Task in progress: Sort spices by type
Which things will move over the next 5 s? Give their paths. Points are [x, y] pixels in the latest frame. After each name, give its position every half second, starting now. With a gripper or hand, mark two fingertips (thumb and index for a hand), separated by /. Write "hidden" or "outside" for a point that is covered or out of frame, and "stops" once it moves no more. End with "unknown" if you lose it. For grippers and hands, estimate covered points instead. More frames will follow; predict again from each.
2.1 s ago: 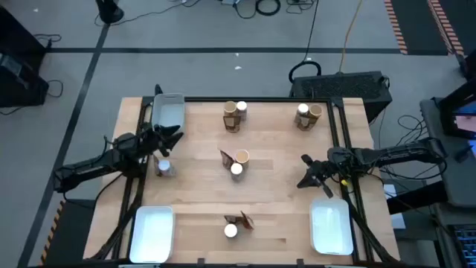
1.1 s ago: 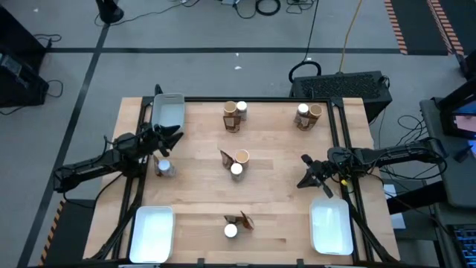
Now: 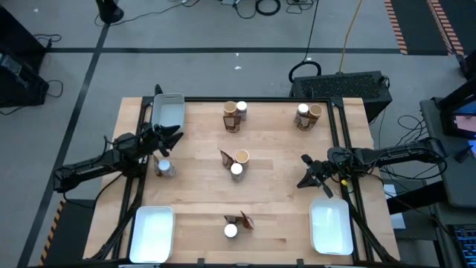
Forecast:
robot's left gripper: [181, 127]/[184, 134] [181, 127]/[184, 134] [181, 126]/[184, 134] [179, 124]/[183, 131] [182, 129]/[184, 138] [190, 126]/[194, 138] [193, 124]/[197, 138] [193, 125]/[196, 140] [197, 139]/[196, 155] [198, 144]/[194, 160] [202, 152]/[196, 168]
robot's right gripper: [297, 187]/[297, 187] [297, 187]/[297, 187] [294, 174]/[294, 174] [271, 161]/[271, 161] [257, 157]/[257, 155] [256, 143]/[257, 136] [239, 141]/[241, 132] [224, 154]/[226, 144] [218, 170]/[213, 161] [212, 170]/[206, 161] [210, 169]/[203, 161]

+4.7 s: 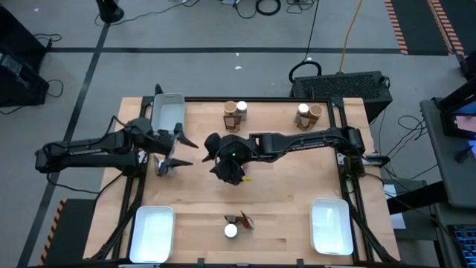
robot's right gripper: [209, 169]/[203, 160] [210, 162]/[204, 155] [223, 164]/[216, 156] [222, 178]/[214, 171] [222, 174]/[214, 168] [239, 160]/[234, 151] [242, 158]/[238, 148] [239, 158]/[234, 144] [244, 161]/[238, 145] [244, 164]/[238, 149] [245, 166]/[239, 151]

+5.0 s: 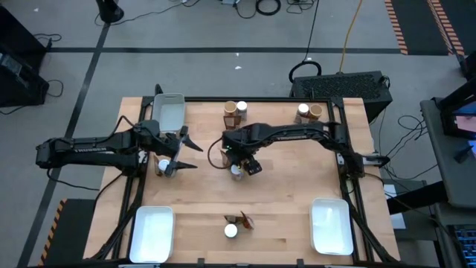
spice jar with tan lid: [242, 159] [242, 159] [242, 157] [252, 160] [262, 162] [269, 171] hidden hidden hidden hidden [332, 217]
robot's right gripper: [245, 166]/[239, 151] [244, 164]/[239, 153] [246, 160]/[240, 149] [254, 160]/[250, 148] [261, 161]/[261, 148] [273, 183]/[275, 169] [291, 209]/[296, 195] [310, 223]/[319, 209] [327, 218]/[337, 207] stops

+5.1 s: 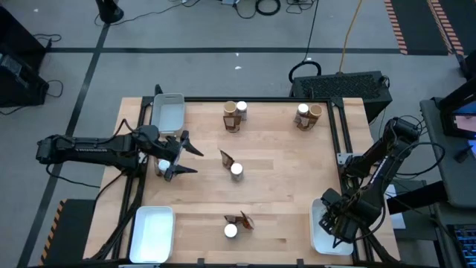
robot's right gripper: [328, 218]/[337, 208] [329, 219]/[338, 209] [331, 221]/[340, 211] [331, 223]/[341, 211] [331, 223]/[341, 211] [331, 222]/[342, 209] [335, 217]/[346, 206] [334, 213]/[347, 204] [315, 189]/[325, 180] [287, 168]/[296, 157] [256, 171]/[259, 151]

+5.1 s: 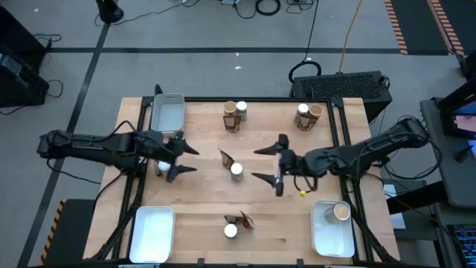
human hand: outside outside [251, 266]/[260, 258] [247, 261]/[257, 253] [245, 258]/[256, 250] [245, 258]/[256, 251] [245, 259]/[255, 253] [242, 263]/[253, 256] stops
robot's left gripper: [199, 154]/[197, 169] [198, 151]/[198, 167] [200, 143]/[200, 159] [200, 142]/[200, 158] [202, 142]/[202, 158] [202, 142]/[202, 158] [202, 142]/[202, 158] [202, 142]/[202, 158] [202, 142]/[202, 158] [198, 131]/[201, 146] [198, 130]/[202, 144]
robot's right gripper: [252, 172]/[255, 153] [243, 138]/[250, 124] [230, 99]/[240, 87] [224, 97]/[233, 87] [223, 103]/[232, 93] [223, 103]/[232, 93] [224, 106]/[233, 96] [223, 112]/[232, 100] stops

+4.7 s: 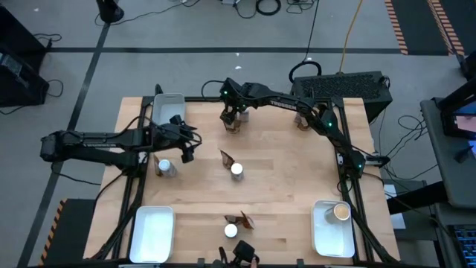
brown spice jar with tan lid: [231, 111] [231, 111] [231, 111] [229, 107] [228, 97] [235, 117] [242, 145] hidden [283, 229] [321, 238] [332, 238]
robot's left gripper: [197, 129]/[202, 143] [200, 132]/[203, 146] [201, 135]/[202, 141] [196, 135]/[196, 136] [195, 135]/[196, 137] [196, 137]/[196, 139] [196, 138]/[197, 140] [197, 145]/[198, 147] [198, 154]/[198, 156] stops
robot's right gripper: [225, 114]/[234, 102] [226, 112]/[232, 103] [225, 112]/[232, 103] [225, 110]/[231, 101] [224, 96]/[231, 87] [232, 117]/[238, 107] [243, 162]/[244, 148] [259, 195]/[262, 179] [279, 232]/[287, 217] [318, 238]/[329, 228] [330, 240]/[342, 231]

